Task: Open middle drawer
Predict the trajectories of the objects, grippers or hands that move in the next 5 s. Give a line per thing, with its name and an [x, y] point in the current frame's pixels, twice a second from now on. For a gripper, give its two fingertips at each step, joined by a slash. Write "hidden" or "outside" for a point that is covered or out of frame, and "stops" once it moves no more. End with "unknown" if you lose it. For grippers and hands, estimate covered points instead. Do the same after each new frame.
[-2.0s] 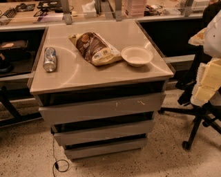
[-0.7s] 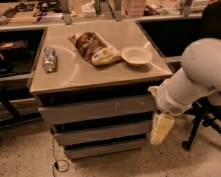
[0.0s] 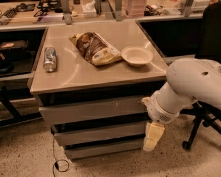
robot gripper: [142, 101]/[147, 150] [134, 115]/[136, 161] [131, 122]/[131, 165] [129, 124]/[129, 165] [130, 124]/[128, 162] [131, 125]/[128, 160] [133, 121]/[128, 155] [131, 120]/[127, 151] [130, 118]/[126, 149] [128, 122]/[124, 151] [128, 126]/[125, 155]

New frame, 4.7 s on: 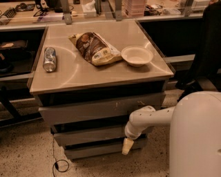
grey wooden drawer: [104, 132] [105, 133] [105, 135] [106, 137] [106, 138] [106, 138] [106, 138] [106, 138] [106, 138] [107, 140] [107, 142]
robot gripper: [128, 124]/[124, 153] [129, 127]/[125, 156] [131, 129]/[128, 163] [136, 139]/[135, 173] [137, 142]/[136, 176] [133, 137]/[131, 175] [129, 134]/[127, 170] [126, 133]/[125, 168] [126, 136]/[126, 172] [128, 142]/[128, 175] [132, 153]/[133, 176]

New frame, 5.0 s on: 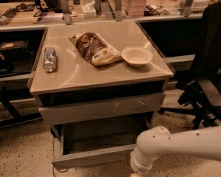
grey wooden drawer: [107, 142] [107, 142] [107, 142] [107, 142] [107, 142] [107, 142] [107, 143] [108, 145] [108, 147] [108, 149] [109, 152]
robot gripper: [132, 153]/[133, 176] [131, 151]/[132, 176] [131, 148]/[132, 176] [130, 145]/[131, 176] [129, 143]/[129, 176] [129, 142]/[127, 176] [129, 143]/[127, 176] [130, 145]/[129, 176] [131, 150]/[131, 176] [133, 155]/[133, 176] [134, 161]/[135, 176]

